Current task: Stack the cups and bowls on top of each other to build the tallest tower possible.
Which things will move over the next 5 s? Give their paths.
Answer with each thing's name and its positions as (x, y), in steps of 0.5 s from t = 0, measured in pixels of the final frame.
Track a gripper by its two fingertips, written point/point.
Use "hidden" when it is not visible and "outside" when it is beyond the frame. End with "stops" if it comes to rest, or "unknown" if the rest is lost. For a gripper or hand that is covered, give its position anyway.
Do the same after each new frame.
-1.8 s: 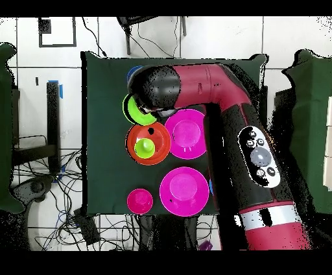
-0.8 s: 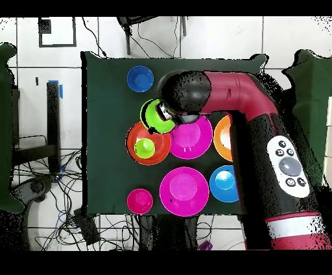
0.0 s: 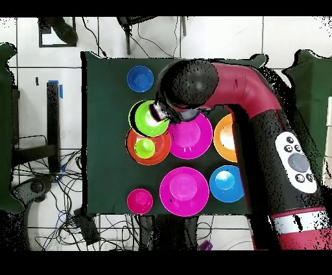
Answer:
green bowl: (149, 118) (145, 120) (151, 126) (150, 127) (148, 126) (148, 127) (147, 131) (147, 134) (147, 137) (148, 138) (149, 141)
gripper: (162, 113)/(162, 113) (157, 116)/(157, 116) (161, 121)/(161, 121) (159, 122)/(159, 122) (158, 121)/(158, 121) (158, 122)/(158, 122) (157, 126)/(157, 126) (155, 130)/(155, 130) (156, 133)/(156, 133) (156, 133)/(156, 133) (158, 135)/(158, 135)

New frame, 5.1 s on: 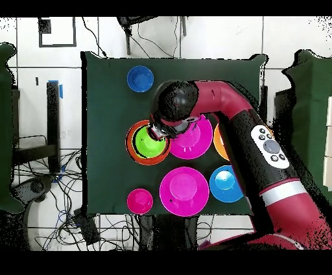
green bowl: (149, 142) (149, 147) (148, 148) (148, 148) (147, 149) (144, 152) (141, 152) (139, 151) (143, 150) stops
gripper: (158, 136)/(158, 136) (157, 142)/(157, 142) (157, 142)/(157, 142) (157, 143)/(157, 143) (157, 144)/(157, 144) (153, 147)/(153, 147) (149, 147)/(149, 147) (148, 147)/(148, 147) (151, 146)/(151, 146) stops

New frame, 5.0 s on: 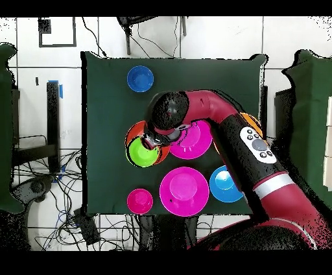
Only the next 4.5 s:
green bowl: (143, 151) (142, 149) (141, 155) (141, 155) (141, 155) (141, 155) (141, 158) (148, 227) (123, 212) (117, 216)
red-orange bowl: (147, 143) (147, 143) (147, 145) (147, 145) (147, 145) (147, 145) (147, 148) (150, 165) stops
small pink bowl: (140, 201) (140, 201) (140, 201) (140, 201) (140, 201) (140, 201) (140, 201) (145, 212) (151, 226) hidden
gripper: (151, 146)/(151, 146) (150, 143)/(150, 143) (146, 146)/(154, 140) (146, 146)/(154, 140) (146, 146)/(153, 140) (144, 145)/(152, 138) (140, 142)/(148, 135) (141, 138)/(150, 131) (141, 138)/(150, 131) (147, 131)/(156, 124)

